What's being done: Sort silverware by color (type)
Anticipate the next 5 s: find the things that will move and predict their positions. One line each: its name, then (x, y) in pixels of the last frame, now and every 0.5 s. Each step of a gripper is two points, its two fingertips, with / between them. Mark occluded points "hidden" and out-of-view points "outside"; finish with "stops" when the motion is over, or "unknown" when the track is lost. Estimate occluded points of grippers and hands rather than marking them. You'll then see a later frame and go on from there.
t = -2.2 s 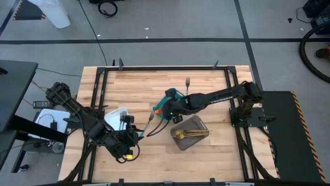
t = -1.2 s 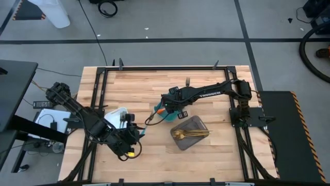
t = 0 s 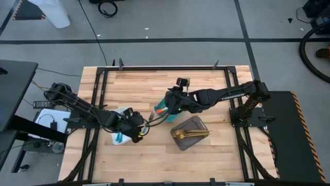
teal-handled fork: (147, 124) (147, 124) (147, 124) (147, 124) (146, 123) (145, 123) (144, 124) (146, 127) (141, 128) (131, 127) (122, 125)
robot's left gripper: (142, 122)/(144, 127) (147, 125)/(148, 128) (151, 122)/(152, 125) (151, 117)/(153, 120) (148, 119)/(150, 124) (147, 121)/(149, 124) (148, 124)/(149, 124) (151, 127)/(151, 127) (148, 127)/(148, 127) (133, 125)/(133, 125) (121, 119)/(121, 119)
robot's right gripper: (167, 92)/(169, 89) (175, 87)/(176, 84) (182, 83)/(184, 80) (183, 86)/(185, 82) (182, 89)/(183, 86) (182, 89)/(183, 86) (182, 89)/(183, 86) (181, 90)/(183, 87) (181, 90)/(183, 87) (178, 86)/(180, 83) (177, 83)/(178, 80)

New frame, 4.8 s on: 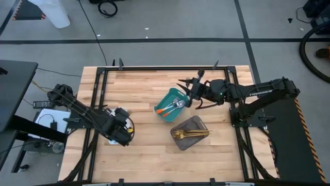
teal-handled fork: (122, 125) hidden hidden (122, 128) (123, 127) (126, 127) (129, 127) (130, 127) hidden (130, 127) (130, 127)
white tray: (118, 126) (119, 126) (119, 126) (119, 125) (121, 125) (125, 125) (128, 126) stops
teal-handled fork: hidden hidden hidden (119, 126) (121, 126) (124, 126) (126, 126) (127, 126) hidden (127, 126) (127, 126)
teal-handled fork: hidden hidden hidden (122, 127) (124, 127) (127, 127) (130, 128) (131, 128) hidden (131, 128) (131, 128)
robot's left gripper: (124, 120)/(124, 120) (117, 119)/(117, 119) (118, 119)/(118, 119) (121, 119)/(123, 119) (129, 119)/(132, 122) (134, 119)/(137, 123) (139, 120)/(141, 125) (141, 120)/(142, 125) (146, 122)/(145, 127) (149, 122)/(148, 127) (146, 109)/(146, 114)
robot's right gripper: (177, 84)/(178, 80) (177, 84)/(178, 81) (176, 87)/(178, 83) (176, 87)/(178, 83) (176, 87)/(178, 83) (176, 87)/(178, 83) (176, 87)/(177, 84) (171, 92)/(171, 88) (171, 89)/(172, 86) (175, 92)/(176, 89) (184, 84)/(186, 82)

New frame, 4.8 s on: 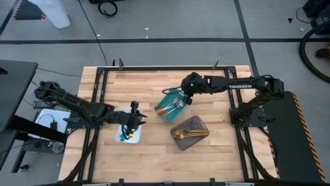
robot's left gripper: (147, 117)/(146, 122) (146, 104)/(146, 109) (148, 111)/(148, 117) (149, 113)/(149, 118) stops
robot's right gripper: (182, 90)/(183, 88) (185, 82)/(187, 80) (184, 80)/(187, 77) (186, 82)/(191, 79) (185, 90)/(191, 88) (186, 89)/(191, 87) (188, 89)/(189, 88) (190, 88)/(190, 88) (190, 91)/(193, 89) (193, 93)/(194, 91) (193, 92)/(193, 92)

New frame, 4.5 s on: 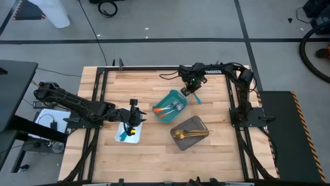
teal-handled fork: (193, 92) (190, 89) (187, 86) (180, 84) (163, 91) (155, 99) (151, 104) (149, 106) (148, 109) (146, 110) (136, 113)
robot's left gripper: (147, 114)/(146, 119) (147, 114)/(146, 119) (147, 114)/(147, 119) (149, 111)/(150, 116) (150, 111)/(150, 116) (150, 110)/(151, 116) (150, 110)/(151, 116) (152, 107)/(153, 112) (153, 107)/(154, 110) (152, 108)/(152, 109) (142, 114)/(142, 115)
robot's right gripper: (193, 93)/(194, 91) (193, 92)/(193, 92) (190, 87)/(190, 87) (179, 84)/(180, 84) (163, 91)/(163, 91) (155, 99)/(155, 99) (151, 104)/(152, 103) (149, 108)/(149, 107) (148, 108)/(148, 108) (150, 111)/(150, 107) (159, 114)/(160, 110)

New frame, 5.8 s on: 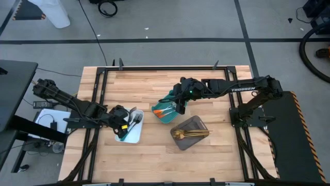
teal-handled fork: (126, 118) (128, 123) (129, 125) stops
robot's left gripper: (130, 125)/(130, 125) (128, 129)/(128, 130) (126, 130)/(128, 133) (132, 127)/(133, 131) (138, 114)/(138, 119) (138, 105)/(138, 110) (131, 102)/(131, 107) (125, 96)/(126, 101) (126, 98)/(127, 103) (126, 101)/(127, 105) (128, 104)/(128, 107)
robot's right gripper: (169, 100)/(170, 96) (172, 100)/(173, 96) (172, 100)/(173, 96) (172, 99)/(172, 95) (176, 96)/(176, 93) (183, 91)/(184, 89) (194, 90)/(195, 88) (202, 88)/(203, 86) (202, 96)/(202, 94) (208, 95)/(208, 93) (209, 96)/(209, 95)

